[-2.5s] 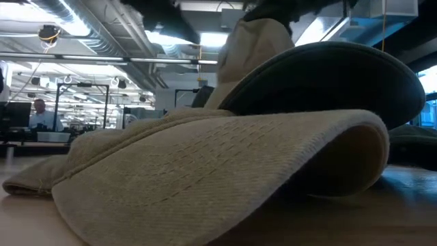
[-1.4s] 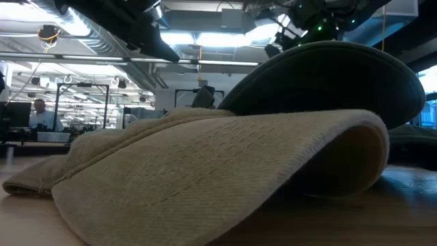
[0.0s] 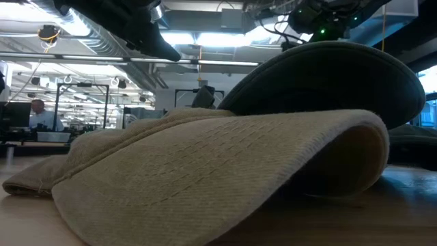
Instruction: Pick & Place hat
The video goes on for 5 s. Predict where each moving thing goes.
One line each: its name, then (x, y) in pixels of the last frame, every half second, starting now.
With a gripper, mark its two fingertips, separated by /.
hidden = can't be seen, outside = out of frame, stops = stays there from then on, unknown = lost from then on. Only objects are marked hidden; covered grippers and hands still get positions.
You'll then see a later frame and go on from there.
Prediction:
tan baseball cap: (201, 171) (201, 171) (201, 171) (203, 171) (212, 174) (212, 174) (212, 174) (211, 174) (202, 173) (192, 172) (185, 172)
dark green baseball cap: (318, 97) (318, 97) (318, 97) (320, 97) (333, 94) (333, 94) (333, 94) (331, 95) (287, 94) (241, 84) (230, 69)
robot's left gripper: (178, 60)/(179, 59) (180, 60)/(181, 58) (209, 81)/(210, 78) (228, 113)/(226, 109) (237, 105)/(233, 98) (234, 106)/(227, 98) (232, 114)/(226, 109) (229, 112)/(229, 112) (238, 85)/(238, 85) (214, 32)/(214, 32) (205, 9)/(205, 9)
robot's right gripper: (282, 91)/(290, 90) (278, 71)/(287, 75) (288, 75)/(288, 85) (293, 90)/(295, 95) (293, 89)/(294, 95) (293, 89)/(294, 95) (293, 89)/(294, 95) (292, 88)/(295, 96) (291, 81)/(296, 95) (287, 75)/(287, 88) (287, 51)/(275, 65)

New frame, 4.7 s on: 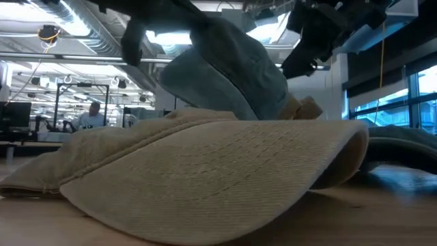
tan baseball cap: (188, 172) (183, 172) (179, 172) (179, 172) (179, 172) (179, 172) (179, 172) (179, 172) (179, 172) (178, 172) (175, 173)
dark green baseball cap: (227, 77) (232, 65) (234, 67) (230, 67) (231, 70) (237, 78) (243, 86) (259, 92) (269, 95) (262, 92) (255, 85)
robot's left gripper: (208, 23)/(208, 23) outside (205, 0)/(205, 0) (205, 0)/(205, 0) outside outside outside/(207, 5) (209, 27)/(212, 30) (222, 52)/(225, 49) (223, 59)/(224, 54) (225, 50)/(221, 43)
robot's right gripper: (282, 68)/(278, 79) (288, 48)/(275, 64) (297, 46)/(281, 68) (293, 48)/(278, 69) (299, 51)/(281, 73) (284, 62)/(282, 65) (279, 64)/(278, 64) (278, 69)/(278, 69) (284, 54)/(284, 54) (281, 58)/(281, 58) (269, 56)/(269, 56)

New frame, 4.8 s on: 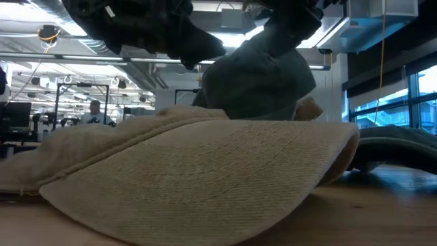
dark green baseball cap: (258, 87) (251, 84) (247, 86) (245, 86) (242, 86) (236, 82) (218, 74) (200, 65) (189, 64) (182, 68) (192, 85)
robot's left gripper: (225, 51)/(222, 45) (229, 39)/(224, 32) (236, 59)/(232, 53) (237, 48)/(231, 39) (235, 49)/(229, 40) (233, 46)/(230, 42) (234, 50)/(234, 49) (208, 20)/(207, 19) (182, 12)/(181, 12) (180, 26)/(179, 26) (190, 59)/(189, 60)
robot's right gripper: (273, 55)/(273, 56) (266, 51)/(266, 52) (265, 57)/(264, 57) (263, 63)/(262, 64) (263, 63)/(262, 64) (262, 62)/(261, 63) (259, 65)/(256, 68) (283, 5)/(276, 13) (283, 39)/(281, 43) (271, 36)/(270, 39) (269, 42)/(270, 45)

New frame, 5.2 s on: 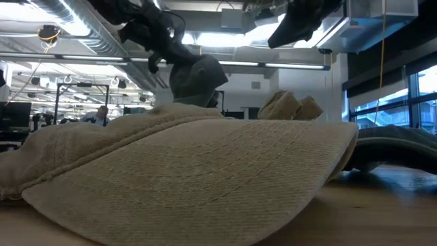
dark green baseball cap: (195, 92) (196, 95) (196, 97) (196, 100) (196, 100) (180, 104) (149, 113) (147, 113) (145, 113) stops
robot's left gripper: (194, 60)/(193, 61) (194, 62)/(194, 64) (198, 60)/(197, 61) (201, 73)/(200, 75) (201, 72)/(199, 74) (198, 73)/(195, 78) (194, 76)/(189, 81) (160, 68)/(157, 66) (129, 89)/(130, 88) (121, 100)/(124, 100) (134, 101)/(139, 100)
robot's right gripper: (269, 44)/(270, 47) (269, 46)/(270, 49) (268, 44)/(269, 47) (268, 45)/(269, 47) (268, 45)/(269, 47) (268, 45)/(269, 48) (268, 45)/(269, 48) (269, 46)/(270, 49) (273, 51)/(273, 52) (281, 59)/(280, 60) (281, 58)/(280, 60)

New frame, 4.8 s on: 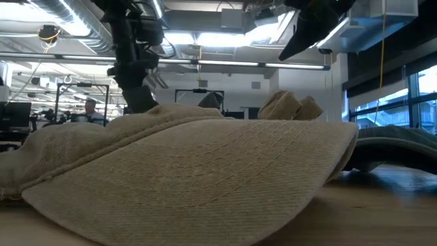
dark green baseball cap: (142, 114) (142, 114) (143, 113) (170, 111) (173, 113) (186, 109) (191, 105) (193, 103) (194, 100) (194, 104) (194, 109)
robot's left gripper: (132, 101)/(137, 101) (137, 100)/(142, 100) (141, 95)/(141, 95) (170, 83)/(170, 83) (167, 89)/(167, 89) (187, 79)/(187, 79) (188, 93)/(189, 93) (199, 91)/(203, 90) (196, 76)/(205, 75) (199, 82)/(206, 81) (202, 64)/(208, 62)

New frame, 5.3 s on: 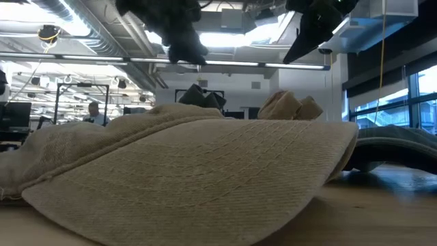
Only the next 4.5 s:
tan baseball cap: (171, 174) (171, 174) (171, 174) (172, 175) (173, 175) (187, 169) (200, 163) (210, 151) (220, 136) (225, 126)
robot's left gripper: (206, 63)/(206, 54) (155, 89)/(159, 79) (119, 126)/(127, 109) (99, 128)/(109, 109) (92, 180)/(101, 167) (110, 176)/(118, 165) (136, 173)/(137, 172) (190, 90)/(190, 90) (201, 69)/(201, 69) (211, 64)/(211, 64)
robot's right gripper: (285, 62)/(284, 64) (284, 61)/(284, 63) (284, 60)/(284, 63) (284, 60)/(285, 63) (284, 60)/(285, 64) (280, 57)/(282, 61) (277, 54)/(278, 58) (261, 25)/(260, 32) (231, 42)/(228, 50) (235, 46)/(230, 56)

